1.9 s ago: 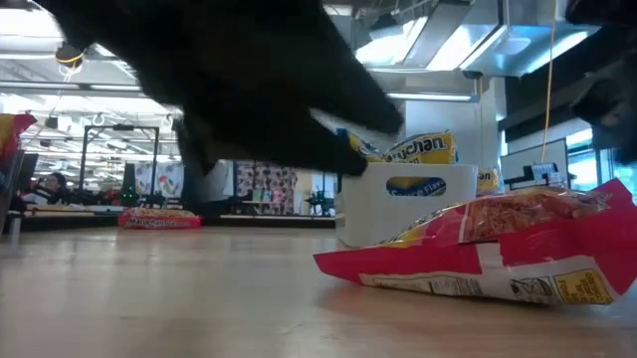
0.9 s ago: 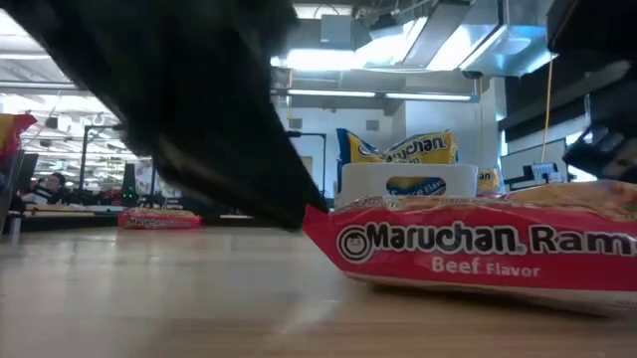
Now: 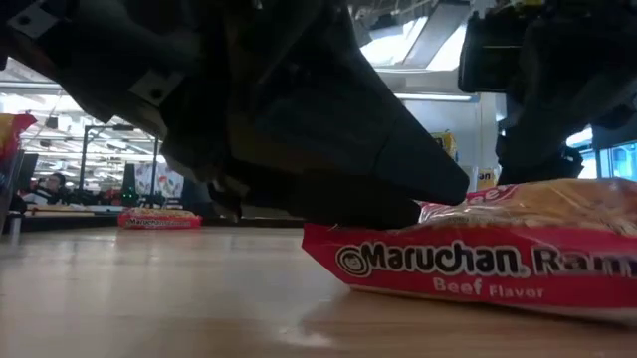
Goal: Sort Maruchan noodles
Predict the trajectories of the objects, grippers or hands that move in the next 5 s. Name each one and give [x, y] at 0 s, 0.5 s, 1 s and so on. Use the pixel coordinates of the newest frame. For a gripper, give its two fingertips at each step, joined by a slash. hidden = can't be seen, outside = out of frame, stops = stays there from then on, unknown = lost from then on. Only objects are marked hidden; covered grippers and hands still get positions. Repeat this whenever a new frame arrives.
red beef ramen packet: [493, 249] [493, 252] [496, 258] [492, 258] [473, 193] [462, 102] [463, 66] [450, 76] hidden hidden hidden
robot's left gripper: [403, 233]/[441, 216] [396, 242]/[432, 230] [392, 245]/[427, 235] [393, 239]/[428, 229] [317, 81]/[327, 29] [321, 14]/outside [336, 47]/outside [342, 25]/outside outside outside outside
robot's right gripper: [502, 158]/[490, 204] [501, 211]/[497, 259] [513, 129]/[494, 226] [468, 184]/[463, 224] [472, 165]/[467, 176] [463, 34]/[453, 48] outside outside outside outside outside

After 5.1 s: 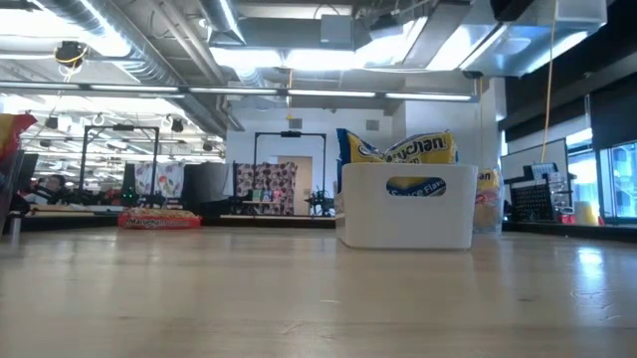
red beef ramen packet: hidden hidden [383, 40] [370, 54] [372, 54] [373, 50] [378, 45] hidden hidden hidden hidden
robot's left gripper: outside outside outside outside [376, 30]/outside [364, 45]/[375, 11] [340, 9]/outside outside outside outside outside
robot's right gripper: outside outside [404, 3]/[396, 30] [386, 30]/[381, 53] [387, 32]/[381, 55] [386, 25]/[380, 49] outside outside outside outside outside

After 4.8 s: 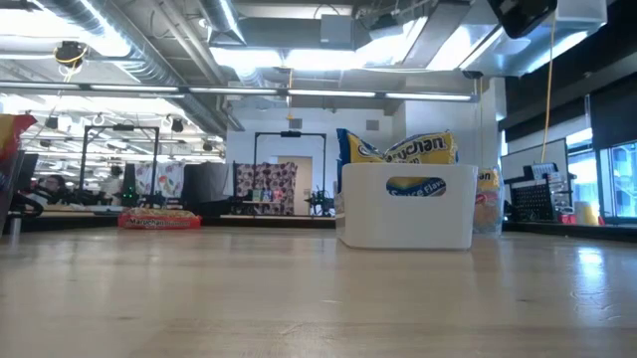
red beef ramen packet: [159, 219] [159, 219] [159, 219] [159, 219] [159, 219] [159, 219] [159, 219] [155, 219] [177, 221] [175, 227] [216, 246]
robot's left gripper: outside outside outside outside outside [193, 109]/[201, 109] [177, 168]/[177, 168] [151, 213]/[151, 213] [177, 215]/[177, 216] [173, 226]/[173, 227] [226, 228]/[226, 228]
robot's right gripper: outside outside outside outside outside/[444, 14] [431, 93]/[414, 110] [422, 141]/[410, 148] [423, 141]/[411, 148] [430, 127]/[416, 142] [513, 56]/[471, 98] outside/[535, 19]

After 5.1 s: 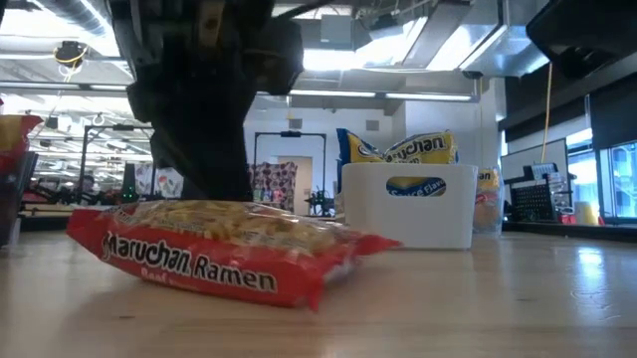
red beef ramen packet: [227, 251] [232, 261] [280, 268] [330, 272] [383, 275] [436, 277] [466, 274] [455, 269] [445, 272] [443, 272] [439, 269]
robot's left gripper: [245, 225]/[245, 225] [313, 150]/[313, 150] [140, 195]/[140, 195] [269, 229]/[269, 229] [280, 220]/[297, 189] [274, 288]/[291, 267] [311, 288]/[329, 267] [295, 288]/[304, 265] [260, 142]/[267, 100] [329, 203]/[353, 163] [351, 250]/[380, 206]
robot's right gripper: outside/[552, 11] outside [569, 53]/[511, 127] [589, 114]/[522, 167] outside [603, 182]/[626, 283] [484, 192]/[512, 266] [486, 173]/[486, 243] [611, 204]/[566, 273] outside/[630, 138] outside/[558, 147]

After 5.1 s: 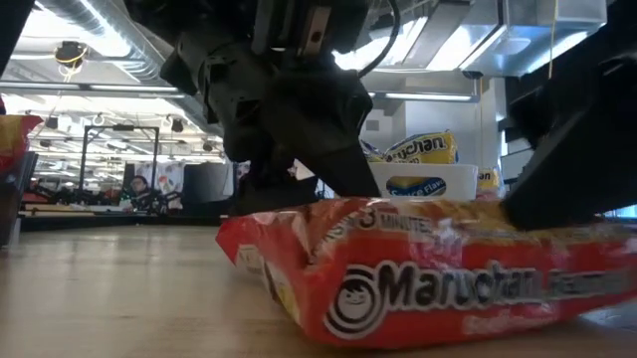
red beef ramen packet: [438, 268] [418, 227] [407, 200] [394, 203] [358, 45] hidden hidden hidden hidden hidden hidden
robot's left gripper: [347, 255]/[375, 210] [350, 245]/[384, 179] [405, 180]/[435, 103] [383, 198]/[400, 154] [358, 32]/outside outside outside outside outside outside outside
robot's right gripper: outside/[510, 197] outside/[497, 228] [587, 270]/[482, 236] outside/[511, 196] outside outside outside outside outside outside outside

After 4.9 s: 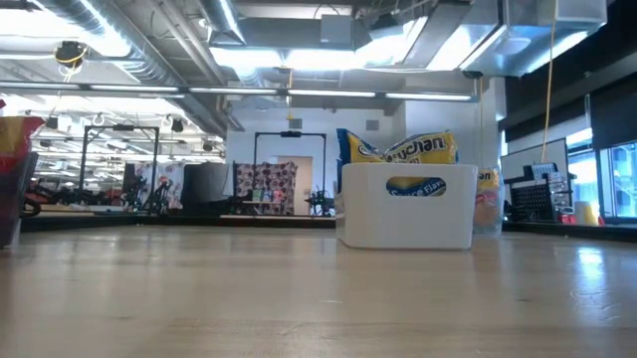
robot's left gripper: outside outside [123, 19]/outside [188, 34]/[186, 30] [214, 53]/[214, 53] [204, 44]/[204, 43] [193, 48]/[193, 48] [191, 67]/[191, 67] [172, 91]/[172, 91] stops
robot's right gripper: outside outside outside/[491, 37] [472, 71]/[457, 82] [481, 29]/[477, 34] [516, 7]/[514, 9] [530, 21]/[528, 23] [531, 43]/[529, 45] [513, 54]/[512, 55] [519, 71]/[517, 72] [517, 76]/[515, 78]

